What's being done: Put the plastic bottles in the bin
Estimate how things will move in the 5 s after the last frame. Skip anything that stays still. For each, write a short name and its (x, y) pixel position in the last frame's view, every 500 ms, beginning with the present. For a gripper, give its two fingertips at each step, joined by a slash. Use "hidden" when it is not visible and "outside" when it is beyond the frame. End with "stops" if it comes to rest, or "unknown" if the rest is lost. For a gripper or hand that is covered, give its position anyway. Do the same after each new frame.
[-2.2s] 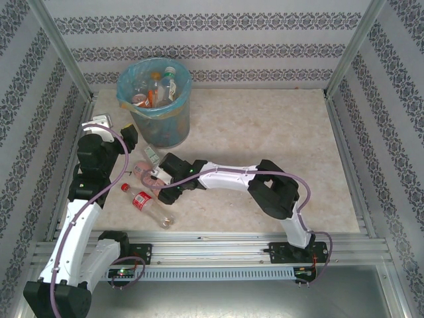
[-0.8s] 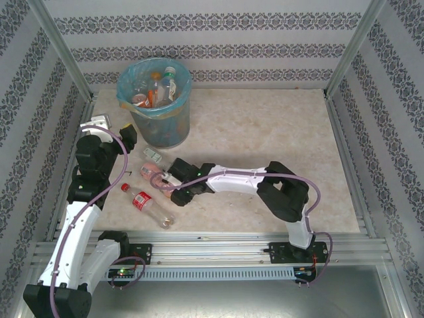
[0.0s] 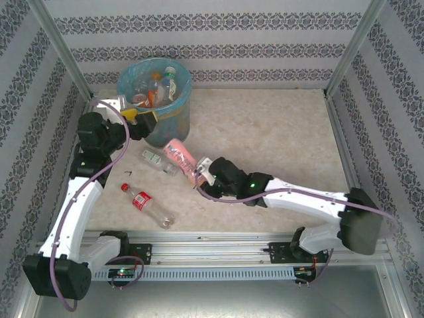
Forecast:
pink bottle: (184, 162) (209, 138) (205, 136) (201, 130) (187, 109) (160, 71) (161, 80) (161, 78) (157, 71) (160, 75) (164, 81)
robot's left gripper: (137, 111)/(154, 112) (177, 110)/(190, 117) (198, 116)/(204, 123) (198, 114)/(202, 119) (177, 89)/(187, 94) (143, 57)/(159, 60) (146, 67)/(162, 70) (148, 66)/(163, 70) (139, 52)/(155, 56) (148, 61)/(164, 64) (157, 70)/(170, 74)
robot's right gripper: (200, 186)/(206, 180) (217, 165)/(224, 159) (212, 162)/(218, 156) (209, 160)/(216, 154) (209, 159)/(230, 142) (212, 152)/(235, 139) (212, 152)/(235, 139) (211, 153)/(234, 140) stops

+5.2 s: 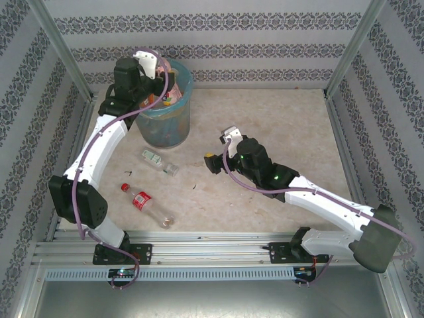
pink bottle: (166, 84) (168, 84) (169, 85) (172, 79) (178, 76) (180, 76) (180, 74) (170, 59) (160, 56) (154, 68) (149, 78)
robot's left gripper: (157, 70)/(171, 74) (159, 71)/(172, 75) (162, 71)/(175, 76) (152, 69)/(176, 76) (155, 58)/(179, 61) (167, 67)/(189, 70) (178, 70)/(187, 71) (173, 55)/(181, 57) (144, 49)/(154, 52) (145, 59)/(154, 64) (144, 69)/(155, 77)
robot's right gripper: (208, 154)/(230, 141) (208, 154)/(230, 142) (207, 156)/(228, 143) (206, 156)/(228, 144) (204, 156)/(226, 144) (206, 156)/(228, 144) (207, 158)/(228, 146) (207, 158)/(228, 146) (205, 160)/(226, 148) stops

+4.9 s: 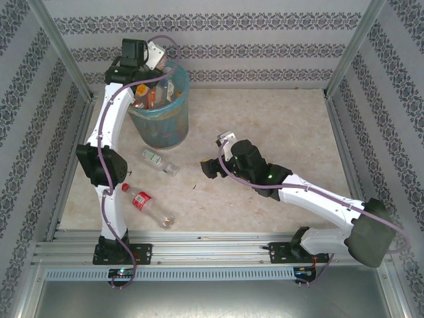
small clear bottle with white label: (160, 162) (160, 162) (160, 162) (160, 162) (161, 163) (178, 163) (199, 136) (202, 118) (196, 114) (179, 91) (155, 64)
robot's left gripper: (145, 67)/(156, 74) (136, 68)/(157, 79) (122, 54)/(147, 58) (137, 114)/(158, 115) (119, 110)/(144, 111) (117, 102)/(146, 103) (159, 95)/(176, 103) (186, 99)/(191, 108) (188, 100)/(193, 105) (182, 90)/(188, 93) (140, 34)/(155, 37)
robot's right gripper: (204, 161)/(225, 149) (203, 161)/(224, 150) (187, 156)/(203, 145) (169, 176)/(181, 165) (169, 177)/(175, 171) (189, 182)/(194, 176) (209, 160)/(216, 154) (209, 142)/(217, 136) (203, 141)/(210, 135) (200, 144)/(221, 128) (208, 140)/(231, 125)

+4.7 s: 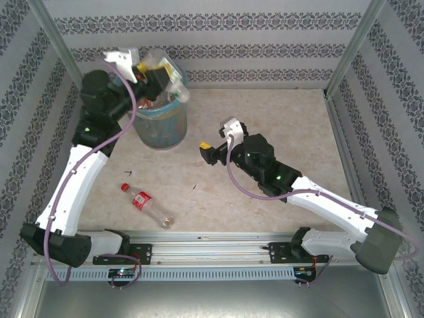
pink bottle: (143, 77) hidden hidden (140, 78) hidden hidden hidden (127, 76) stops
small clear bottle with white label: (168, 75) (154, 66) (162, 81) (163, 87) (159, 88) (156, 89) (146, 88) (140, 87) stops
bin with blue liner: (152, 104) (152, 104) (151, 105) (150, 105) (150, 105) (150, 105) (141, 106) (134, 107) stops
robot's left gripper: (157, 63)/(168, 66) (150, 46)/(163, 50) (153, 63)/(164, 71) (154, 68)/(167, 80) (154, 63)/(176, 76) (163, 67)/(171, 71) (156, 74)/(158, 74) (152, 69)/(168, 70) (109, 98)/(132, 97) (83, 128)/(109, 122) (64, 130)/(91, 120)
robot's right gripper: (203, 142)/(225, 127) (211, 141)/(235, 127) (215, 143)/(239, 129) (214, 144)/(237, 131) (212, 145)/(234, 133) (210, 146)/(232, 134) (209, 146)/(231, 135) (194, 143)/(215, 131) (152, 195)/(165, 175) (148, 217)/(158, 197) (154, 215)/(161, 203)

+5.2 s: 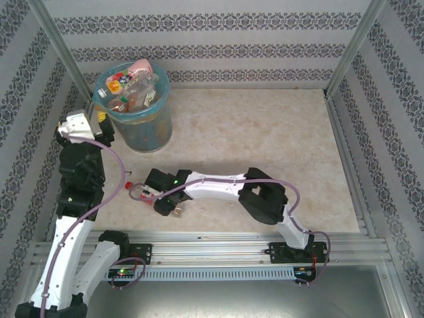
cola bottle with red label: (155, 199) (179, 172) (187, 144) (185, 140) (178, 125) (146, 68) (146, 69) (139, 68) (111, 67) (112, 87) (116, 87)
robot's left gripper: (70, 120)/(99, 113) (125, 102)/(147, 103) (155, 106)/(166, 107) (165, 109)/(171, 109) (160, 94)/(162, 94) (118, 40)/(125, 40) (124, 43)/(131, 44) (117, 37)/(125, 38) (83, 39)/(92, 39) (91, 64)/(98, 64) (87, 62)/(95, 61)
robot's right gripper: (162, 208)/(168, 200) (184, 182)/(191, 176) (191, 155)/(198, 149) (186, 156)/(193, 150) (180, 157)/(200, 140) (184, 149)/(206, 132) (184, 151)/(206, 134) (181, 155)/(202, 138) (180, 155)/(201, 138) (180, 156)/(201, 140) (179, 161)/(200, 145)

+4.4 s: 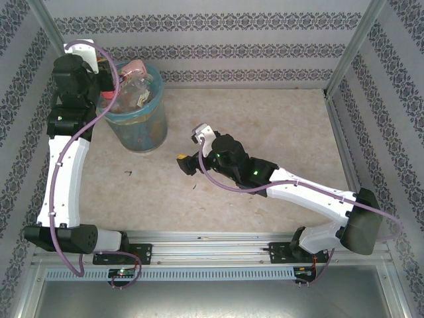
pink bottle: (122, 76) (123, 76) (125, 77) (126, 77) (127, 77) (129, 78) (130, 79) hidden hidden hidden (127, 77)
small clear bottle with white label: (134, 88) (135, 88) (137, 88) (138, 87) (140, 87) (145, 87) (147, 84) (148, 80) (150, 79) (150, 79) hidden
cola bottle with red label: (111, 87) (115, 87) (119, 87) (121, 87) (123, 88) (129, 88) (136, 84) (144, 80) (154, 81) (157, 88) (157, 97)
bin with blue liner: (130, 107) (131, 107) (132, 107) (132, 107) (134, 106) (139, 106) stops
robot's left gripper: (94, 63)/(102, 63) (86, 62)/(93, 61) (91, 63)/(97, 61) (99, 62)/(106, 61) (90, 68)/(97, 66) (97, 67)/(102, 65) (106, 65)/(111, 64) (112, 56)/(119, 56) (134, 50)/(141, 51) (147, 57)/(154, 59) (157, 76)/(163, 77)
robot's right gripper: (180, 155)/(201, 139) (180, 161)/(200, 145) (177, 161)/(197, 145) (176, 163)/(196, 148) (177, 165)/(197, 150) (176, 165)/(196, 150) (175, 164)/(195, 149) (175, 164)/(195, 149) (176, 165)/(196, 151) stops

